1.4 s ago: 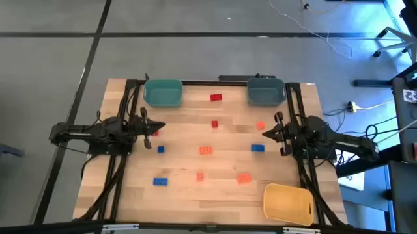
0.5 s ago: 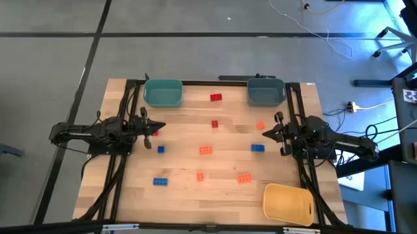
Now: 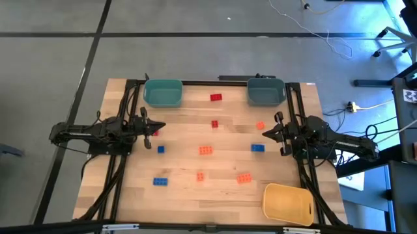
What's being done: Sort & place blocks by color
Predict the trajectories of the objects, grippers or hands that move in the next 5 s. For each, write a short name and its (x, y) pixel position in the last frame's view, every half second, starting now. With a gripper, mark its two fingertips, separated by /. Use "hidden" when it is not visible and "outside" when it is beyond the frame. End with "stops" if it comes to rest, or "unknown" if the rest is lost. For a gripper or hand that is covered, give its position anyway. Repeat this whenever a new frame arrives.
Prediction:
robot's left gripper: (166, 125)/(166, 125) (166, 125)/(166, 125) (166, 125)/(166, 125) (157, 111)/(157, 111) (158, 111)/(158, 111) (161, 114)/(161, 114) (161, 116)/(161, 116) (161, 116)/(161, 116) stops
robot's right gripper: (262, 135)/(262, 134) (262, 133)/(262, 132) (262, 128)/(262, 127) (266, 120)/(266, 120) (277, 112)/(277, 112) (277, 120)/(280, 119) (274, 123)/(277, 122) (277, 129)/(282, 127) (264, 129)/(269, 126) (261, 123)/(267, 121) (260, 125)/(266, 123)

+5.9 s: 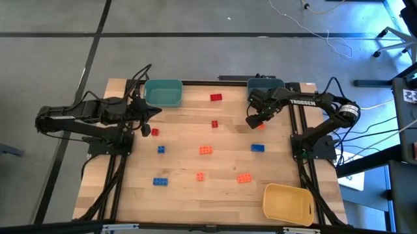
small orange block: (261, 125) (261, 125) (260, 126) (260, 127) (259, 121) (257, 108) (262, 95) (265, 93) (263, 96) (259, 98) (257, 99)
robot's left gripper: (163, 110)/(163, 110) (163, 110)/(163, 110) (163, 110)/(163, 110) (163, 110)/(163, 110) (164, 111)/(164, 111) (168, 113)/(168, 113) (171, 104)/(171, 104) (176, 102)/(176, 102) stops
robot's right gripper: (256, 124)/(261, 121) (257, 126)/(263, 123) (257, 127)/(262, 124) (258, 130)/(263, 127) (256, 125)/(260, 122) (254, 110)/(258, 107) (259, 96)/(264, 94) (261, 95)/(266, 94) (259, 98)/(264, 96) (256, 98)/(265, 95) (260, 101)/(262, 100)

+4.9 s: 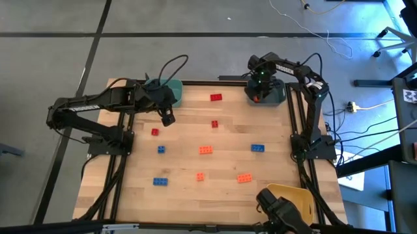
robot's left gripper: (177, 101)/(177, 101) (179, 101)/(179, 101) (177, 98)/(177, 98) (165, 111)/(168, 113) (167, 124)/(169, 126) (163, 132)/(165, 134) (164, 139)/(165, 142) (164, 140)/(166, 143) (170, 138)/(171, 140) (166, 138)/(170, 141) (165, 138)/(169, 146)
robot's right gripper: (258, 100)/(262, 99) (262, 101)/(262, 100) (260, 107)/(260, 107) stops

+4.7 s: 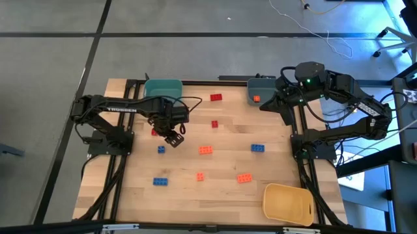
robot's left gripper: (166, 137)/(171, 142) (165, 139)/(168, 147) (165, 144)/(167, 154) (165, 142)/(167, 152) (161, 146)/(161, 156) (163, 147)/(162, 157) (162, 145)/(161, 154) stops
robot's right gripper: (259, 109)/(259, 109) (259, 109)/(259, 109) (258, 106)/(258, 106) (255, 111)/(255, 110) (252, 115)/(252, 115) stops

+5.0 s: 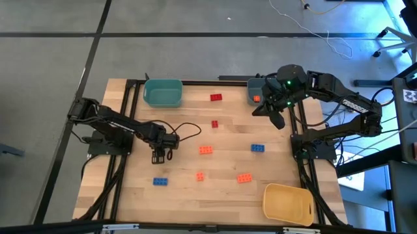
robot's left gripper: (162, 144)/(162, 151) (163, 145)/(163, 150) (173, 124)/(176, 129) (165, 92)/(169, 95) (168, 90)/(172, 91) (170, 96)/(174, 97) (169, 95)/(175, 98) (167, 88)/(174, 91) (176, 94)/(183, 98) (182, 109)/(188, 115) (182, 114)/(188, 121)

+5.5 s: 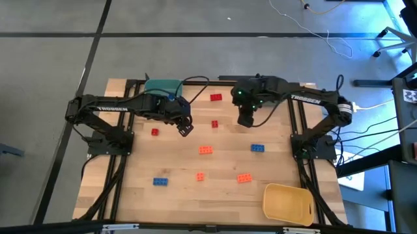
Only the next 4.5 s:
robot's right gripper: (240, 114)/(241, 109) (228, 122)/(227, 117) (223, 121)/(223, 116) (217, 121)/(216, 117) (214, 115)/(214, 110) (213, 123)/(212, 118) stops

